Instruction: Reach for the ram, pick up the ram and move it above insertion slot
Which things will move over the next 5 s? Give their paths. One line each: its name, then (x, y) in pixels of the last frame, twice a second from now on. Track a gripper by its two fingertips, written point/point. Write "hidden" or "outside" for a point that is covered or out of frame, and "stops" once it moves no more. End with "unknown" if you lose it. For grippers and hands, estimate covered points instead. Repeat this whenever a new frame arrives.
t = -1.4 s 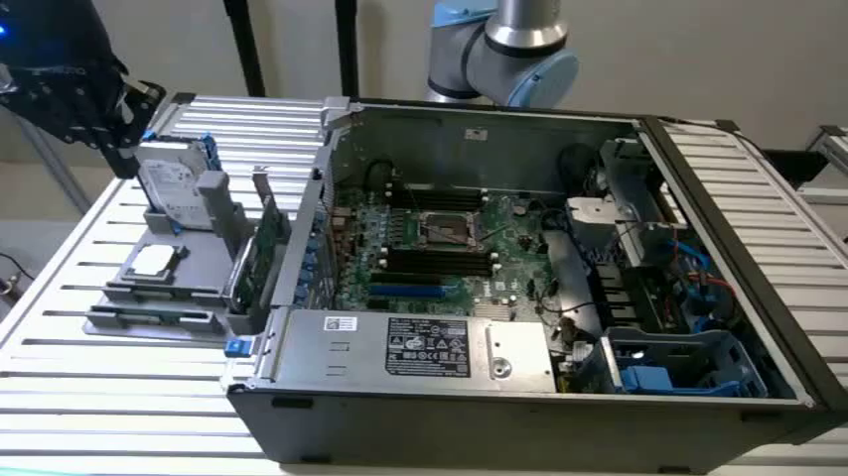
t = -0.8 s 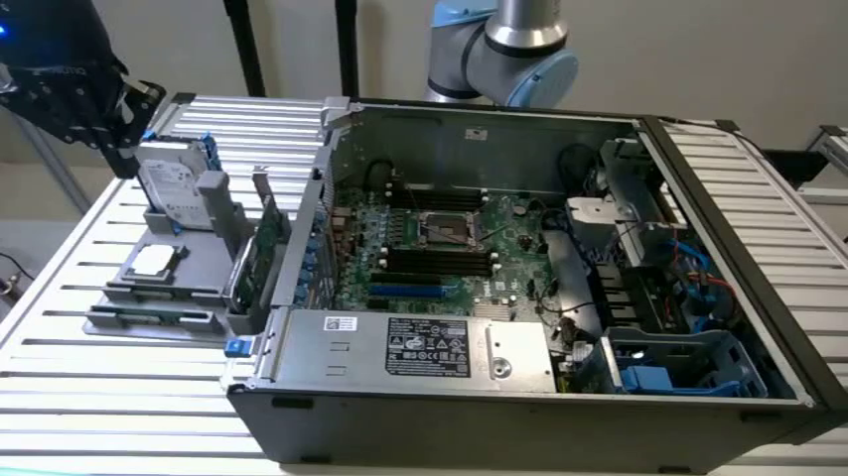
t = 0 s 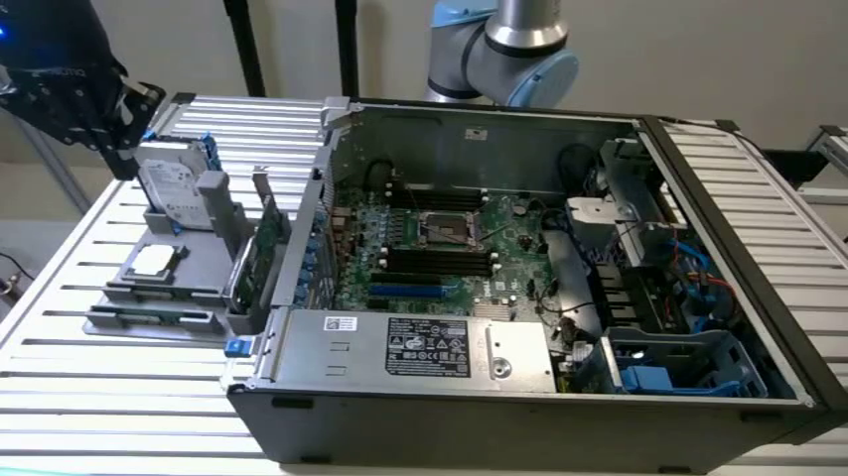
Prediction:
gripper: (116, 173)/(116, 173) (116, 191)/(116, 191) (115, 214)/(115, 214) (117, 230)/(116, 230) (119, 235)/(118, 235) (118, 237)/(118, 237) (118, 238)/(118, 238) stops

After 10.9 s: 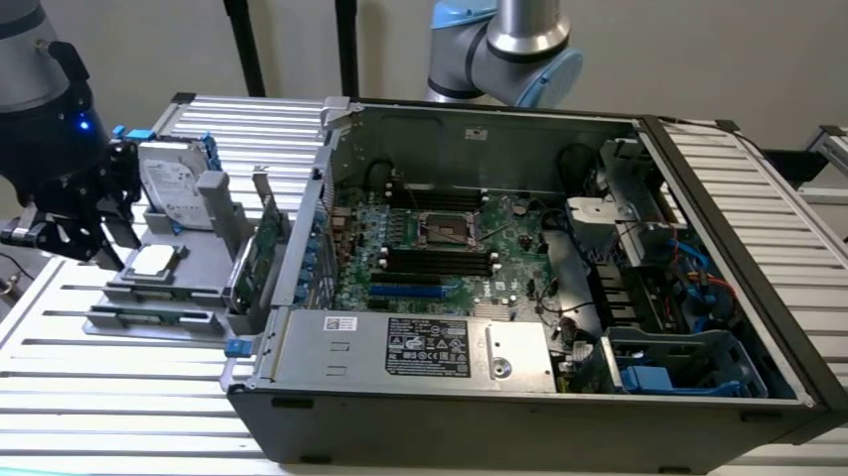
gripper: (123, 251)/(115, 267) (125, 253)/(115, 275) (127, 259)/(117, 281) (130, 265)/(120, 286) (132, 270)/(122, 291) (133, 275)/(124, 296) (135, 280)/(126, 301) (137, 285)/(129, 306) (139, 289)/(131, 310) (141, 294)/(133, 315) (144, 299)/(136, 319)

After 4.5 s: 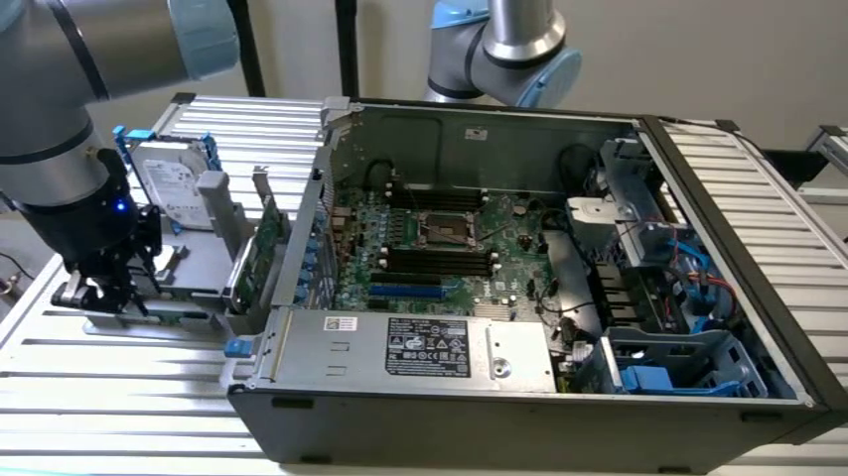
gripper: (141, 294)/(133, 315) (144, 299)/(136, 319) (146, 303)/(139, 323) (148, 304)/(140, 324) (148, 304)/(141, 324) (149, 305)/(142, 325) (151, 305)/(144, 325) (152, 306)/(145, 326) (152, 308)/(146, 326) (150, 315)/(149, 319) (150, 315)/(149, 318)

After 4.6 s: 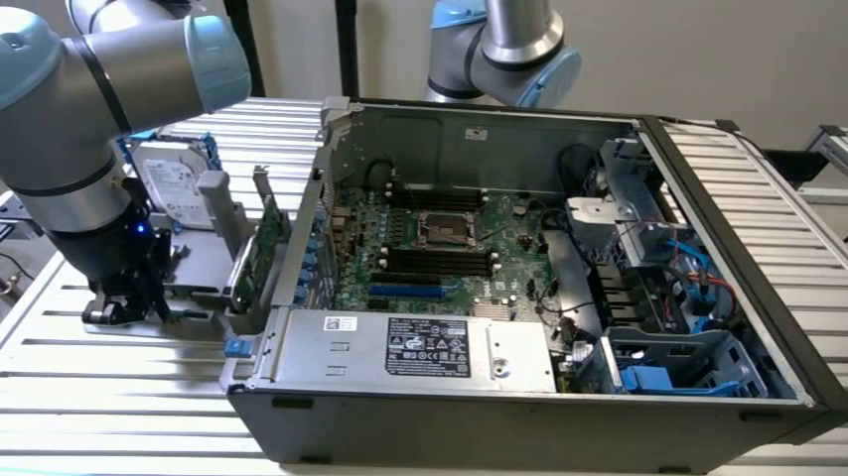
green RAM stick: (151, 316) (151, 316) (151, 316) (151, 316) (151, 314) (152, 313) (152, 310) (151, 307) (150, 304) (148, 299) (146, 293)
gripper: (150, 315)/(149, 319) (150, 315)/(149, 318) (150, 315)/(149, 318) (150, 315)/(149, 317) (150, 313)/(149, 316) (149, 311)/(149, 314) (149, 309)/(148, 312) (148, 306)/(147, 309) (147, 303)/(146, 306) (145, 300)/(144, 303) (142, 294)/(141, 297)

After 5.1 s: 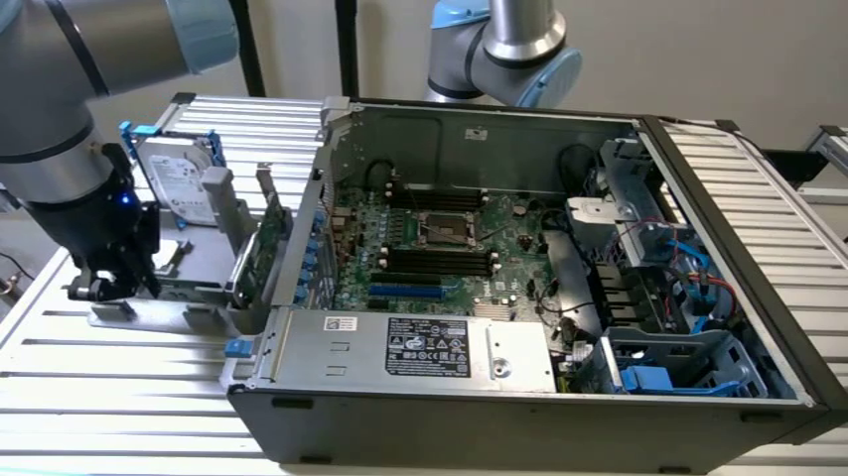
green RAM stick: (146, 292) (143, 280) (141, 267) (138, 255) (137, 242) (142, 226) (147, 211) (159, 199) (182, 190) (205, 181) (219, 176)
gripper: (141, 293)/(141, 296) (137, 285)/(136, 288) (132, 273)/(131, 276) (132, 258)/(131, 262) (135, 242)/(134, 245) (142, 226)/(141, 229) (155, 211)/(155, 214) (172, 196)/(171, 199) (192, 184)/(192, 187) (216, 176)/(216, 179) (241, 169)/(241, 172)

